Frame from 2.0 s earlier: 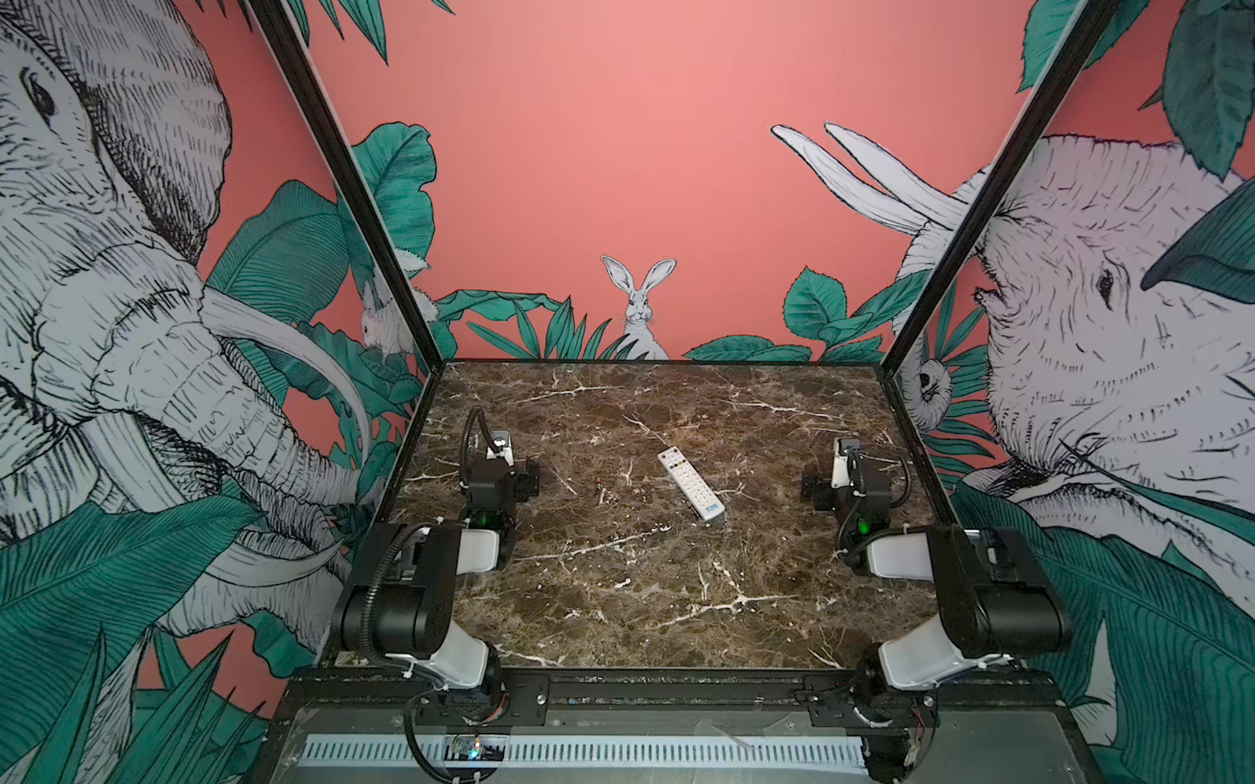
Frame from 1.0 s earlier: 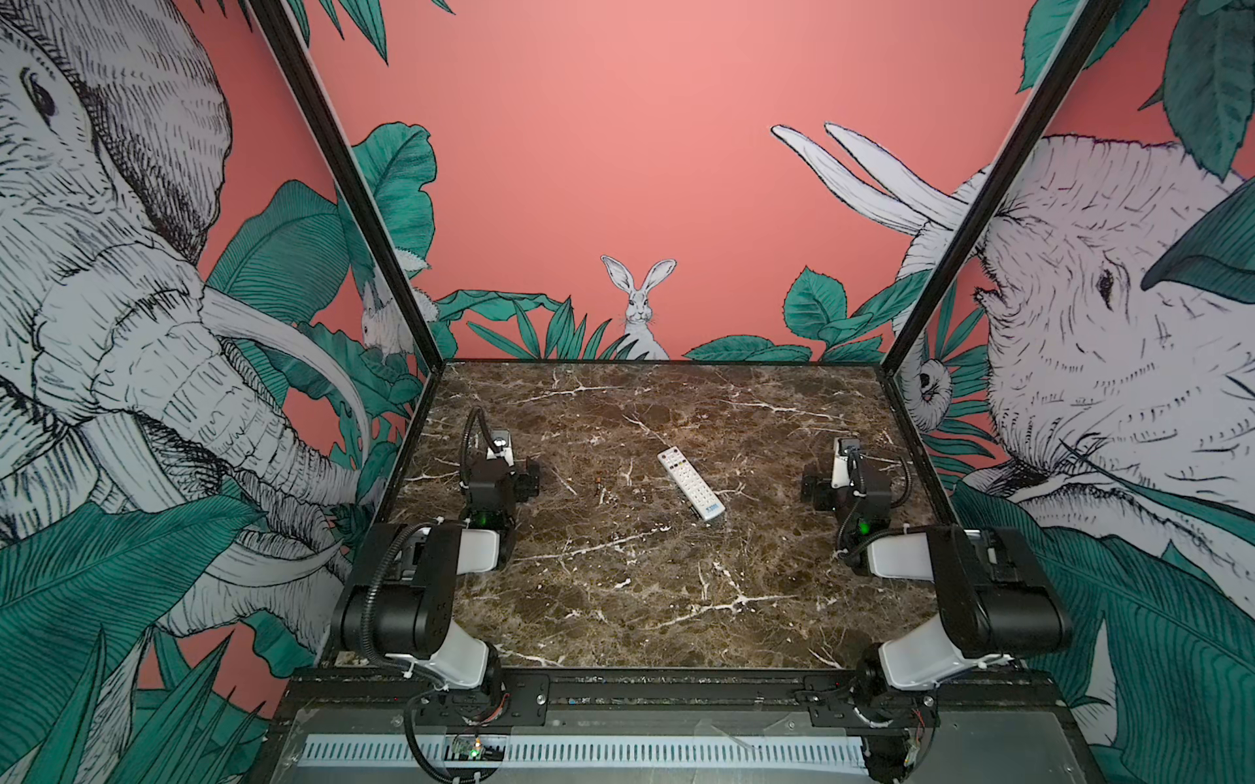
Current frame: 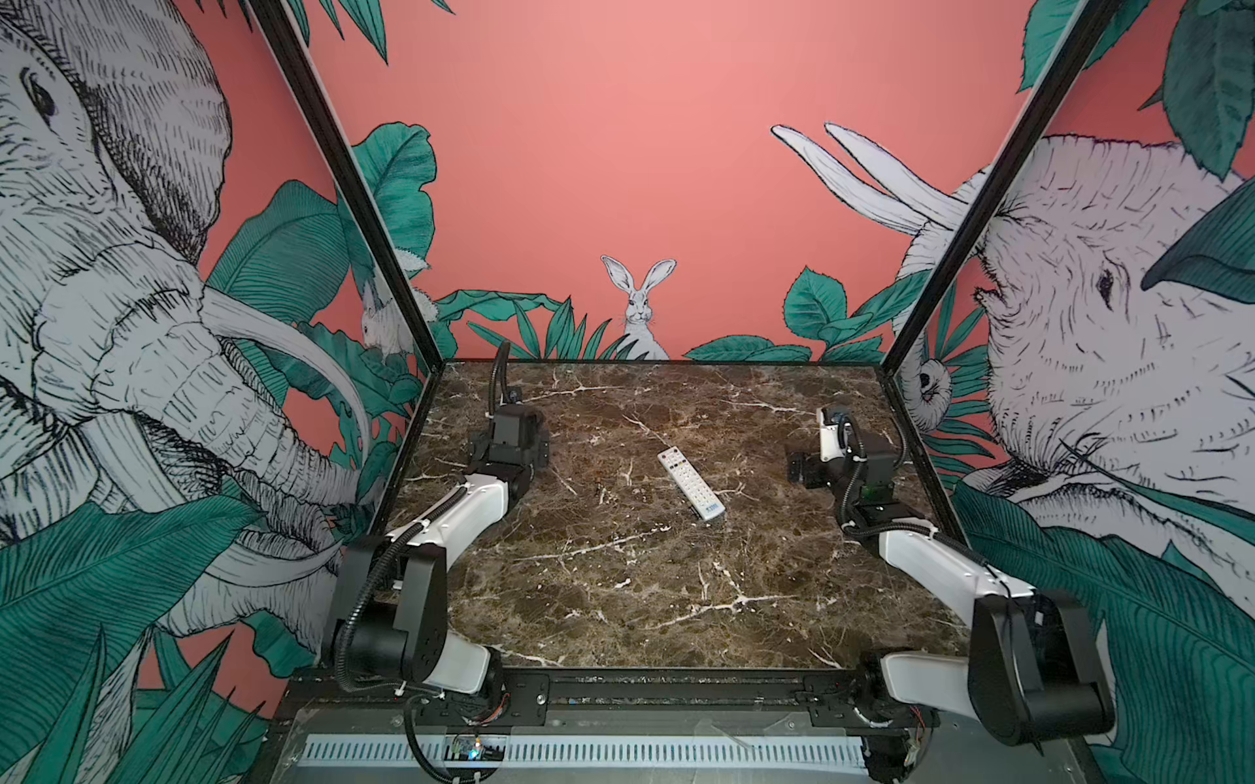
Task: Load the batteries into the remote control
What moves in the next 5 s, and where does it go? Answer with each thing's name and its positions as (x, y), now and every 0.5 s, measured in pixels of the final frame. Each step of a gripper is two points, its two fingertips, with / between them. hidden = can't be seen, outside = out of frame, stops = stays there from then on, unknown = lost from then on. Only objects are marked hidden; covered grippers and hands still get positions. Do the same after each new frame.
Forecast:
white remote control: (690, 484) (690, 484) (690, 484) (692, 484) (694, 482) (699, 479) (700, 465) (695, 448) (689, 444) stops
left gripper: (547, 441)/(547, 461) (563, 429)/(563, 453) (573, 436)/(573, 463) (576, 439)/(576, 466) (579, 439)/(579, 467) (597, 448)/(593, 470) (639, 458)/(628, 472) (665, 447)/(651, 461) (686, 430)/(674, 441) (692, 421)/(684, 430) (689, 419)/(682, 426)
right gripper: (788, 478)/(790, 457) (720, 502)/(710, 482) (685, 497)/(680, 475) (684, 498)/(697, 485) (687, 494)/(706, 484) (690, 487)/(710, 481) (690, 469)/(708, 467) (687, 454)/(700, 451) (682, 450)/(694, 444) (682, 452)/(694, 446) (679, 462)/(691, 455)

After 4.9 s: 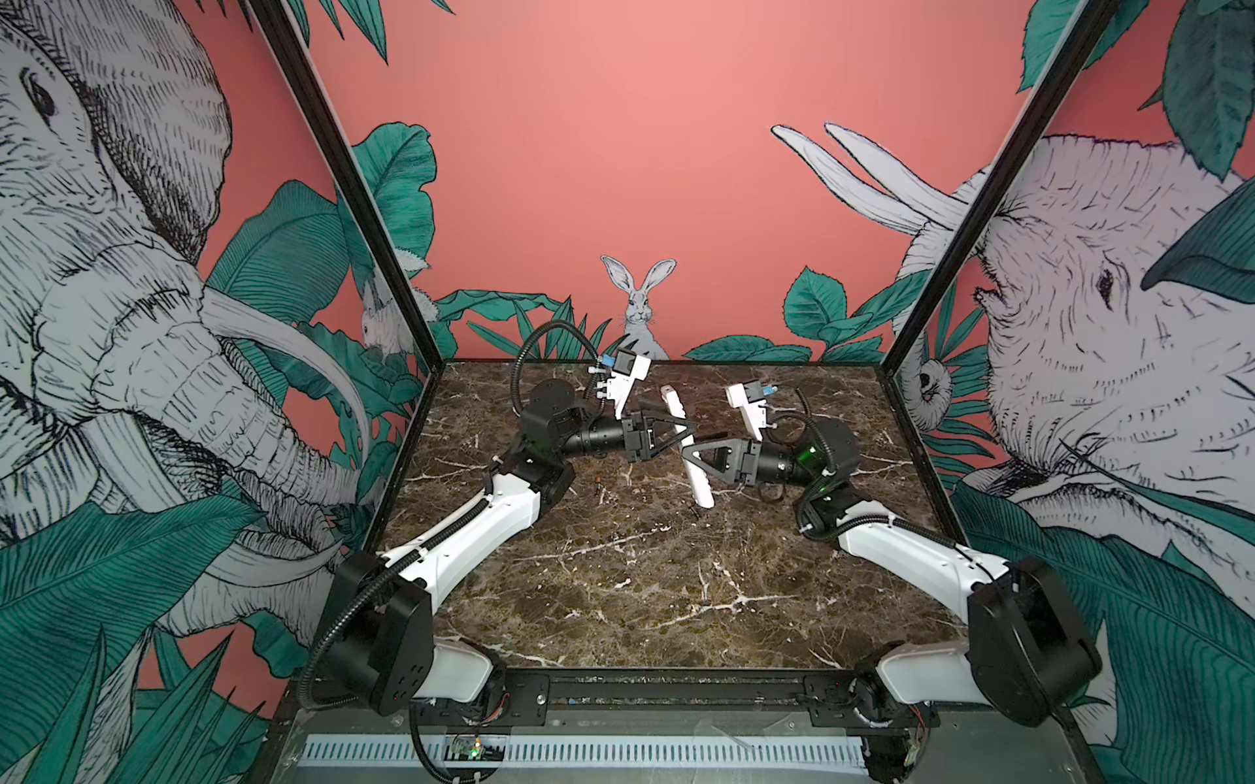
white remote control: (688, 447) (665, 427) (643, 443) (642, 447) (646, 446) (651, 430) (652, 451) (648, 461) (625, 490) (584, 517) (575, 519)
white battery cover: hidden (675, 455) (651, 470) (650, 475) (651, 475) (653, 465) (657, 486) (654, 494) (633, 517) (598, 533) (588, 535)
left gripper: (692, 423)/(686, 431) (678, 406)/(671, 412) (655, 419)/(647, 427) (655, 424)/(647, 431) (662, 425)/(654, 433) (665, 442)/(659, 448) (662, 437)/(656, 443) (656, 437)/(650, 443) (633, 470)/(627, 478) (588, 502)/(580, 515) (577, 506)/(571, 519)
right gripper: (682, 455)/(694, 449) (671, 482)/(682, 470) (653, 504)/(667, 492) (646, 494)/(660, 485) (643, 486)/(655, 481) (647, 475)/(657, 471) (654, 495)/(662, 490) (656, 509)/(666, 501) (671, 508)/(677, 494) (633, 541)/(639, 525) (606, 533)/(610, 515)

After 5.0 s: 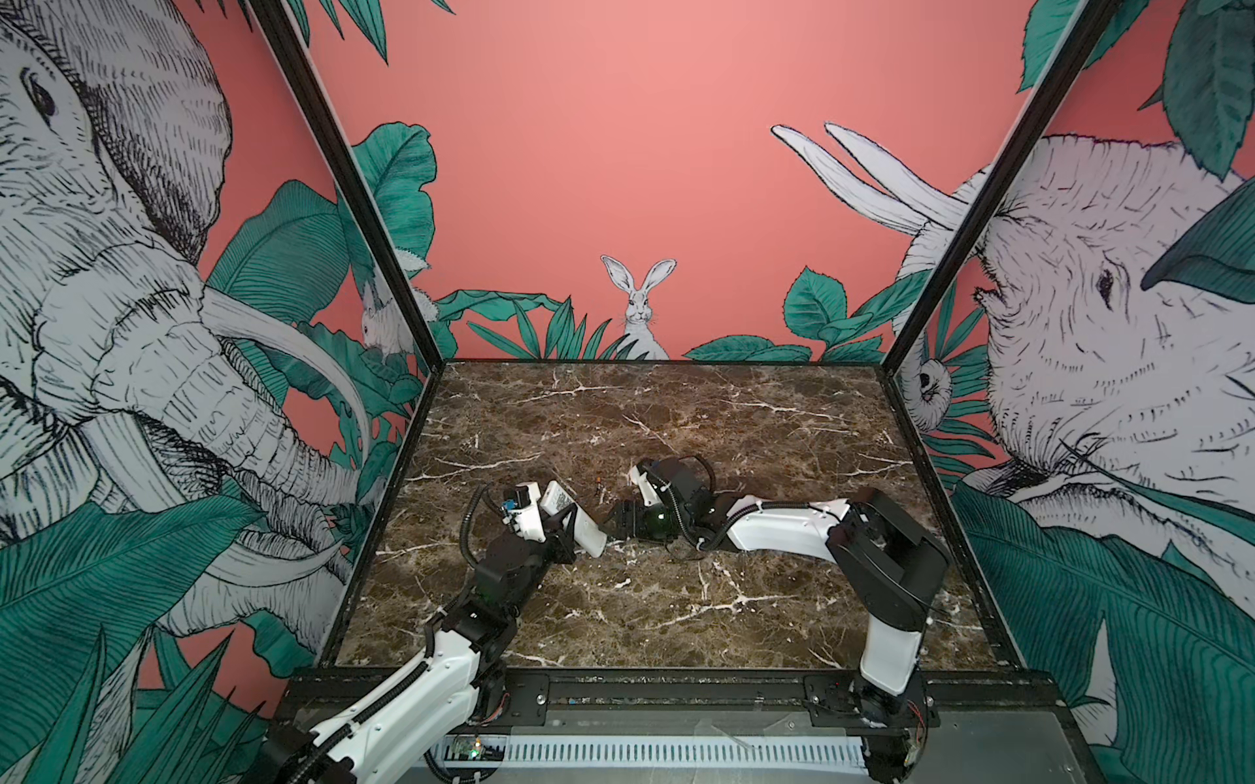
white remote control: (575, 519) (566, 525) (557, 528) (552, 529) (550, 529) (548, 528) (552, 527) (559, 527) stops
white battery cover: (588, 535) (580, 541) (572, 544) (568, 545) (564, 544) (561, 543) (566, 543) (571, 543) stops
left gripper: (577, 506)/(571, 519) (568, 511)/(562, 525) (559, 514)/(554, 528) (554, 514)/(550, 529) (551, 514)/(548, 529) (548, 512)/(546, 528) (553, 512)/(550, 527) (561, 512)/(557, 527) stops
right gripper: (606, 533)/(610, 515) (592, 535)/(597, 517) (575, 536)/(589, 521) (564, 535)/(584, 522) (562, 532)/(581, 520) (561, 531)/(578, 521) (566, 534)/(578, 526) (575, 538)/(582, 530) stops

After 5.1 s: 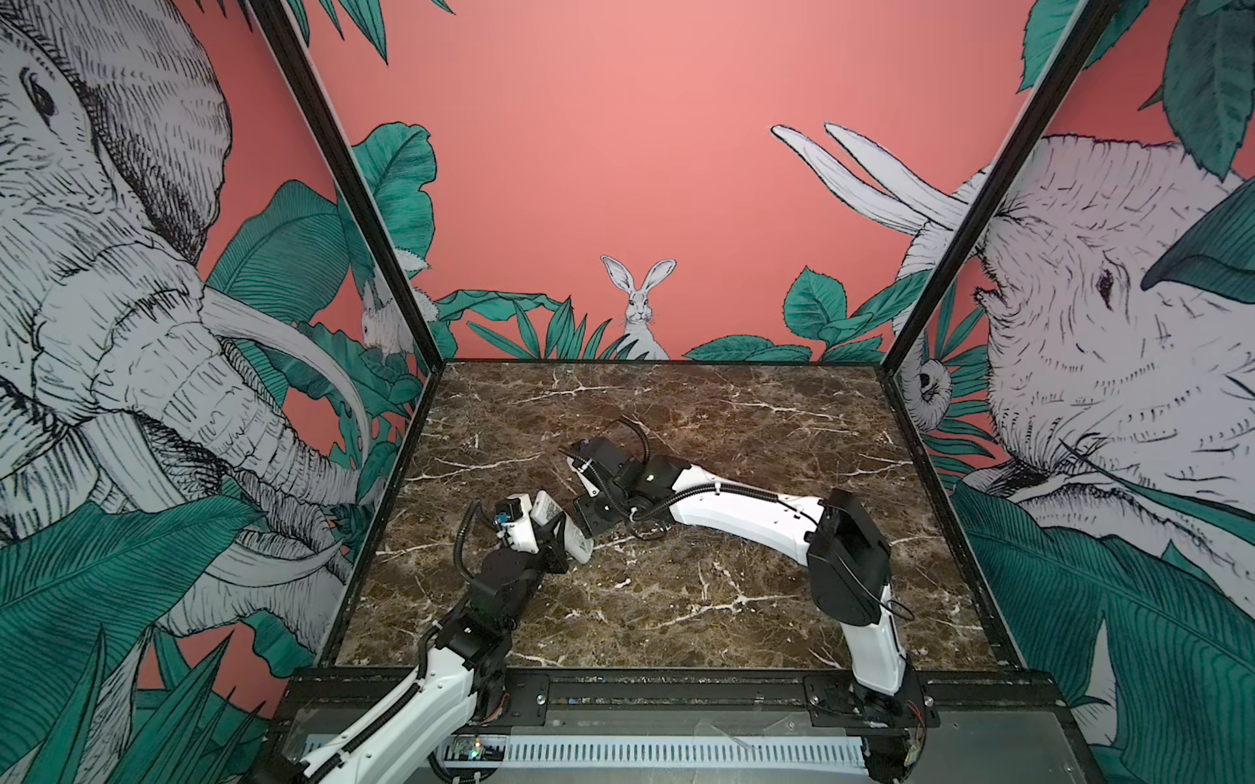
white battery cover: (577, 545) (577, 545) (577, 545) (578, 547) (578, 547) hidden hidden (743, 515) (743, 515) (743, 515) hidden
right gripper: (582, 535)/(586, 525) (614, 547)/(610, 537) (594, 561)/(590, 551) (577, 547)/(580, 539) (578, 545)/(582, 537) (625, 506)/(630, 498) (685, 508)/(694, 501) (730, 510)/(741, 504) (724, 508)/(741, 500) (706, 515)/(724, 508) (692, 532)/(711, 527)

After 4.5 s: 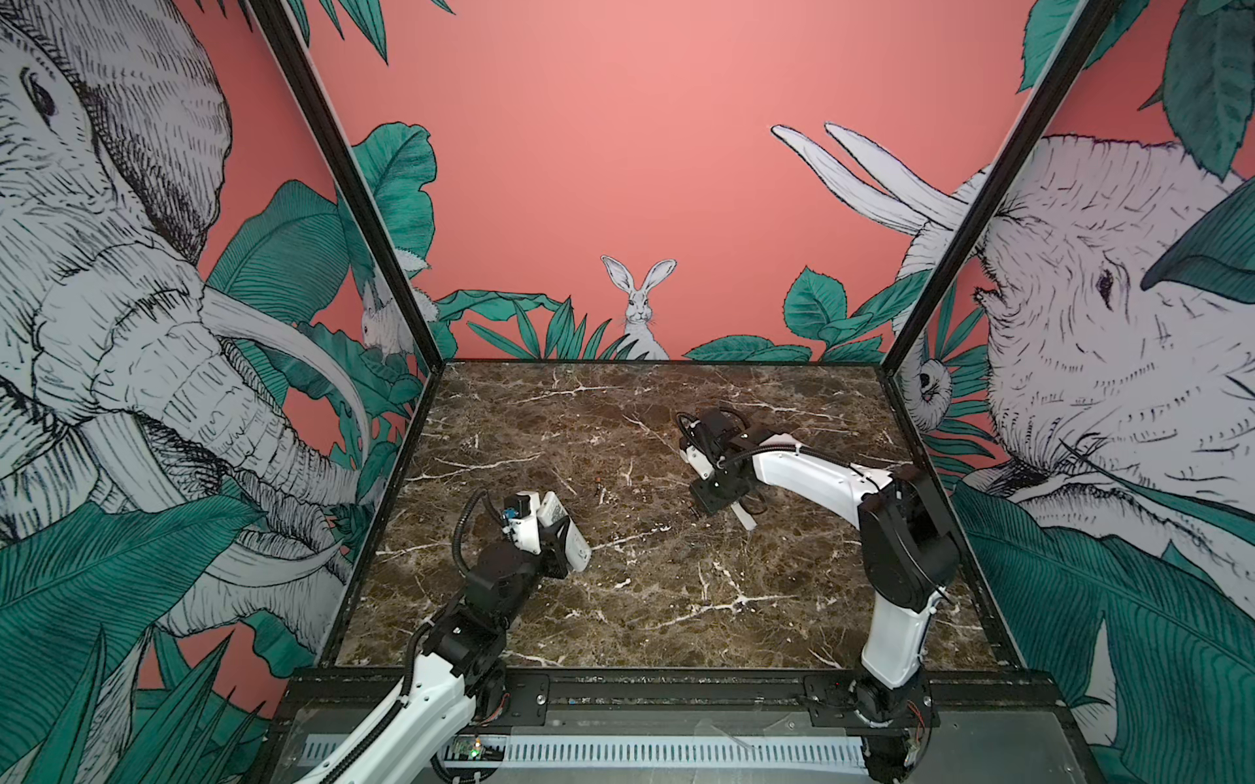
right gripper: (706, 515)/(724, 508) (692, 532)/(711, 527) (678, 548)/(698, 545) (668, 562)/(690, 562) (677, 571)/(700, 571) (671, 575)/(696, 572) (671, 566)/(699, 575) (670, 555)/(701, 571) (664, 542)/(694, 559) (647, 533)/(675, 546) (649, 541)/(680, 545)

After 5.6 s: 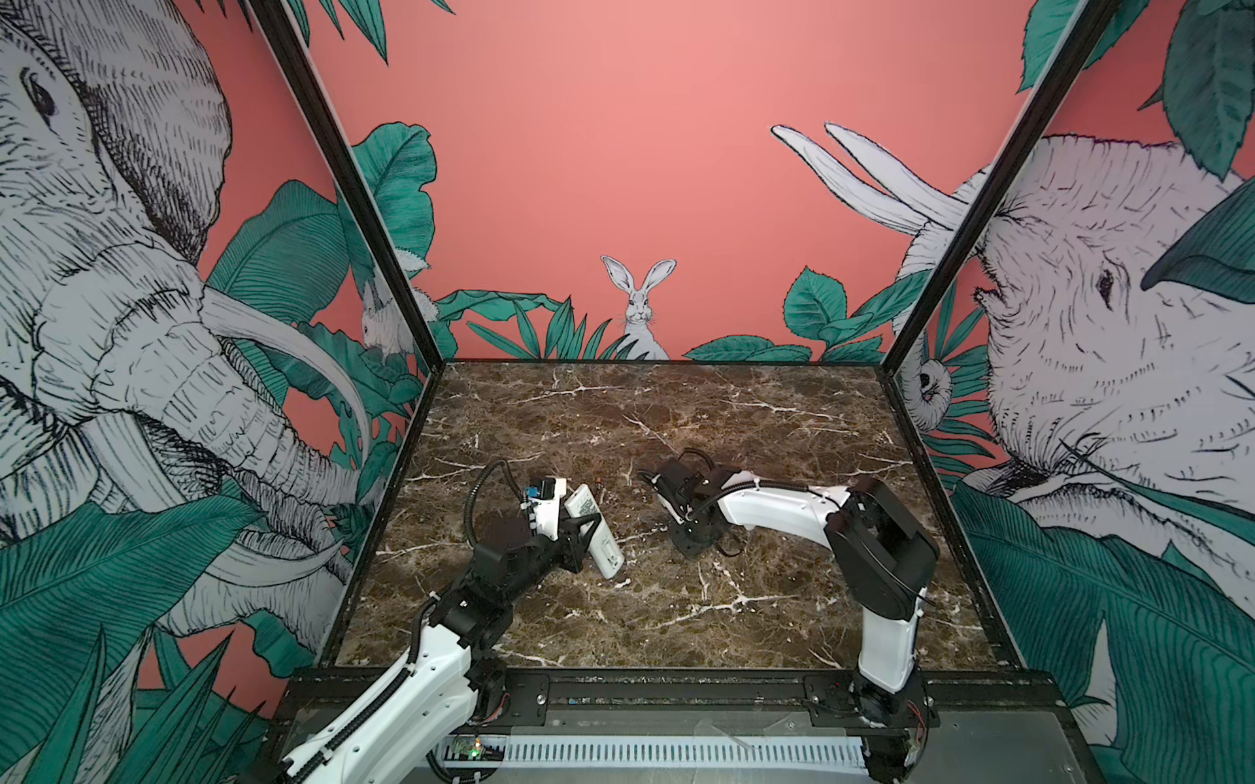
white remote control: (594, 531) (594, 529) (599, 530) (608, 531) (619, 525) (629, 520) (631, 515) (627, 512) stops
left gripper: (600, 515)/(590, 527) (600, 514)/(590, 525) (604, 514)/(595, 525) (612, 514)/(604, 525) (621, 506)/(613, 519) (630, 499)/(622, 512) (631, 494)/(623, 508) (627, 491)/(619, 504) stops
right gripper: (682, 549)/(700, 553) (693, 561)/(707, 563) (701, 567)/(714, 569) (708, 572)/(720, 572) (696, 572)/(709, 573) (685, 571)/(698, 574) (674, 564)/(688, 569) (664, 554)/(677, 560) (653, 543)/(667, 551) stops

